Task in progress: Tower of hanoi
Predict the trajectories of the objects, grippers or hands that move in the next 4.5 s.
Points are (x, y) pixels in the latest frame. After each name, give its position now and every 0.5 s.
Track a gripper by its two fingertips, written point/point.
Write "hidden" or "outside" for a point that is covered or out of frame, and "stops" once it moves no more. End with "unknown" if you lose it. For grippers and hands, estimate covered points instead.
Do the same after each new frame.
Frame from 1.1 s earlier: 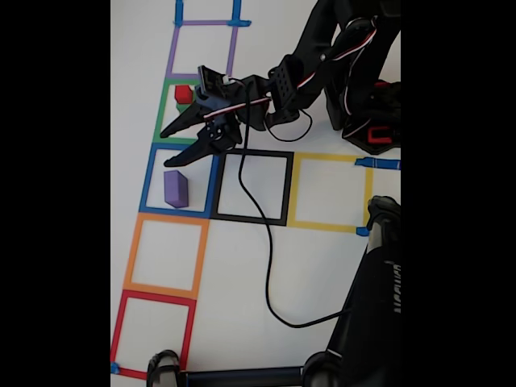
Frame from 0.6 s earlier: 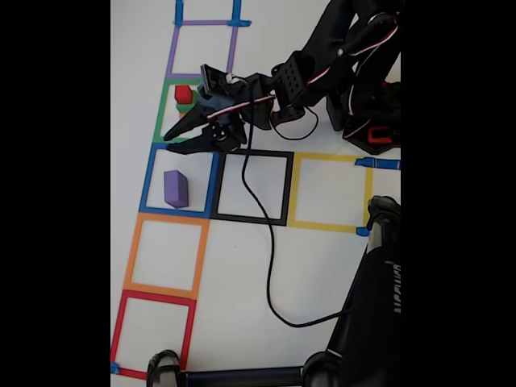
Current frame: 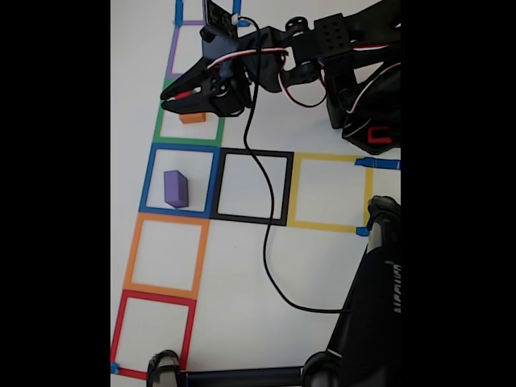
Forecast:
robot gripper: (161, 106)/(160, 98) (179, 108)/(177, 100) (198, 113)/(192, 111) (244, 126)/(200, 101) (251, 131)/(203, 115) (251, 131)/(207, 123) (251, 131)/(212, 127) stops

